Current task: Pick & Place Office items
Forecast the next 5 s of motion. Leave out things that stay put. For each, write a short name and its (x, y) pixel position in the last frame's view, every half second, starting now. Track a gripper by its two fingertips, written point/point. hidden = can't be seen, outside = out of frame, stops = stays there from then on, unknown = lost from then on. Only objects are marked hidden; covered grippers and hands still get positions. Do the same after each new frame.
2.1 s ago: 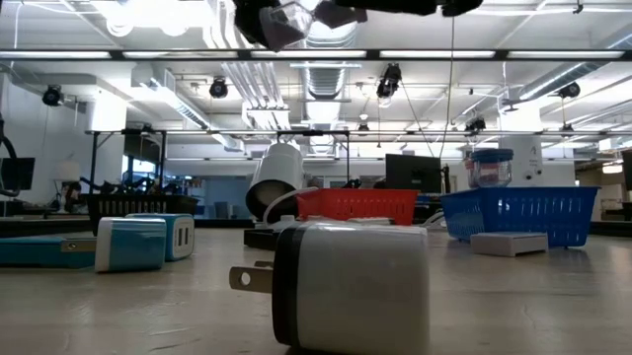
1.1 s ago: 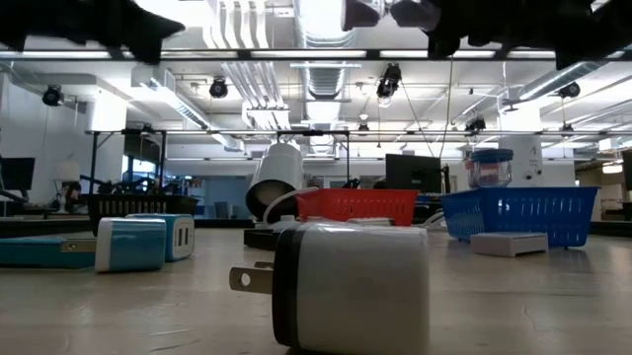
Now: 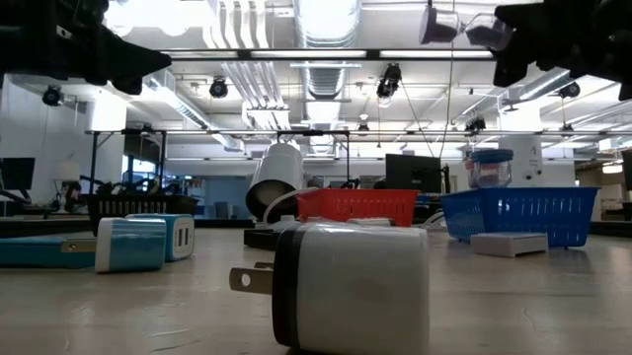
purple sand timer: (466, 29) (479, 29) (468, 55) (463, 53) (515, 64) (528, 110) (524, 145) (520, 170) (520, 182) (517, 191) (517, 194)
robot's right gripper: (494, 14)/(476, 30) (509, 15)/(490, 31) (492, 41)/(478, 55) (473, 29)/(470, 46) (512, 40)/(514, 56) (518, 83)/(521, 95) (510, 125)/(511, 134) (509, 148)/(509, 156) (510, 162)/(510, 169) (512, 178)/(510, 184) (492, 157)/(489, 166)

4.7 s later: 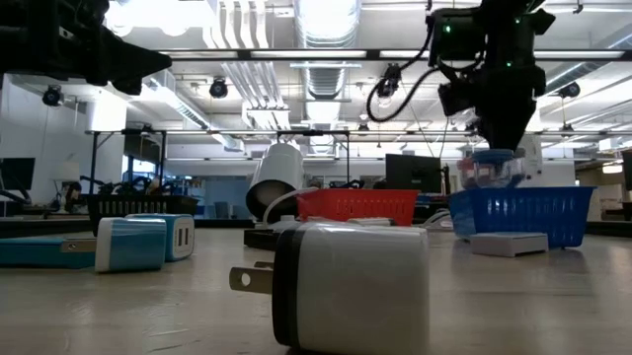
robot's right gripper: (499, 169)/(497, 175) (499, 161)/(496, 170) (441, 61)/(436, 80) outside (464, 17)/(464, 17) (476, 28)/(476, 28) (498, 25)/(498, 25) (497, 33)/(497, 33) (492, 47)/(492, 47) (469, 56)/(469, 56) (477, 55)/(477, 55)

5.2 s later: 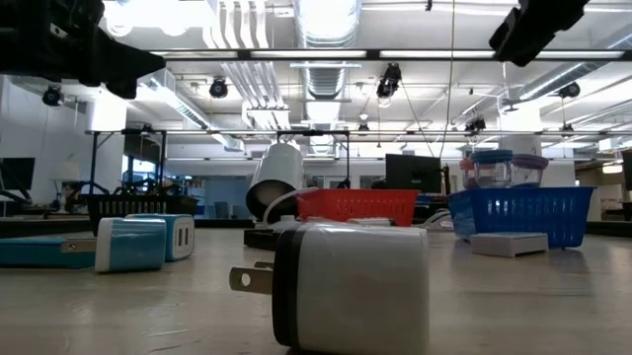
white digital timer: (509, 244) (509, 244) (509, 244) (509, 244) (509, 244) (509, 244) (509, 244) (509, 244) (509, 244) (513, 244) (481, 180)
robot's right gripper: (500, 58)/(500, 58) (567, 46)/(567, 46) outside outside (599, 60)/(540, 90) (535, 162)/(474, 164) (530, 218)/(473, 216) (517, 226)/(467, 223) (526, 244)/(476, 240) (517, 244)/(487, 241) (485, 183)/(457, 187)

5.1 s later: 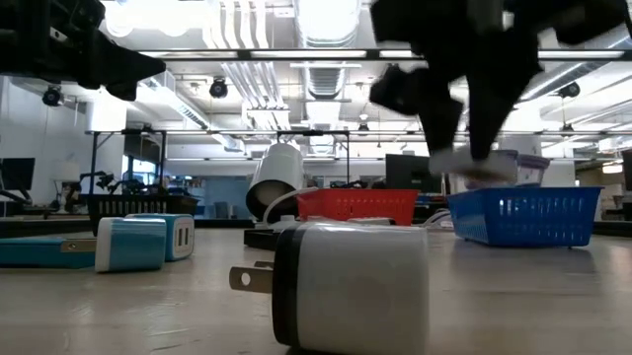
white digital timer: (473, 165) hidden (484, 0) (494, 11) (511, 30) (507, 38) (507, 41) (496, 44) (448, 41) (399, 33) hidden
robot's right gripper: (474, 156)/(447, 162) outside outside outside (520, 7)/(505, 20) (517, 17)/(503, 29) (515, 22)/(501, 33) (507, 22)/(494, 32) (458, 15)/(451, 25) (354, 37)/(354, 44) (332, 148)/(331, 146)

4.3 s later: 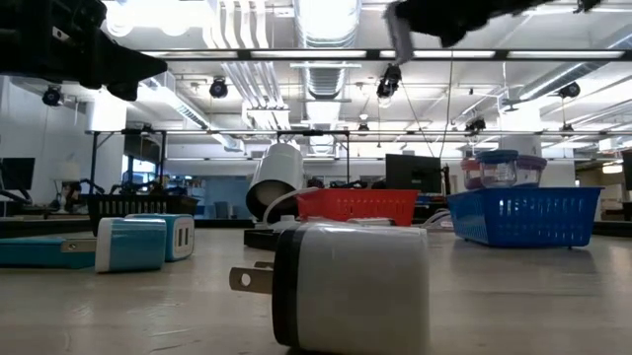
robot's left gripper: (165, 67)/(165, 67) (165, 67)/(165, 67) (165, 66)/(165, 66) (166, 65)/(165, 65) (166, 65)/(165, 65) (166, 64)/(165, 64) (157, 46)/(157, 46) (161, 55)/(161, 55) stops
robot's right gripper: (397, 15)/(394, 23) (332, 116)/(331, 117) (339, 177)/(336, 173) (342, 196)/(337, 191) (343, 193)/(336, 187) (312, 32)/(307, 40) outside outside outside outside (523, 1)/(523, 1)

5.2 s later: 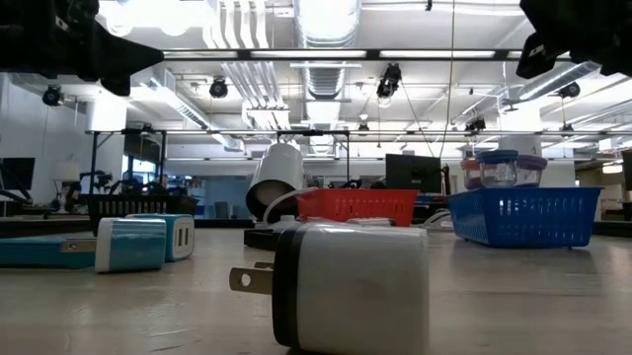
blue dual-port USB charger: (160, 237) (160, 237) (160, 237) (160, 237) (160, 237) (160, 237) (160, 237) (160, 237) (158, 237) (160, 221) (167, 196)
robot's left gripper: (162, 57)/(162, 57) (162, 54)/(162, 53) (165, 77)/(165, 77) (165, 28)/(165, 27) (199, 39)/(199, 38) (198, 120)/(192, 112) (204, 155)/(169, 133) (187, 202)/(146, 194) (184, 230)/(138, 231) (167, 229)/(147, 227) (195, 112)/(180, 103)
robot's right gripper: (523, 1)/(523, 1) (521, 8)/(521, 8) (522, 6)/(522, 6) (511, 23)/(511, 23) (506, 30)/(506, 30) (506, 33)/(506, 33) (506, 33)/(506, 33) (501, 37)/(501, 37) stops

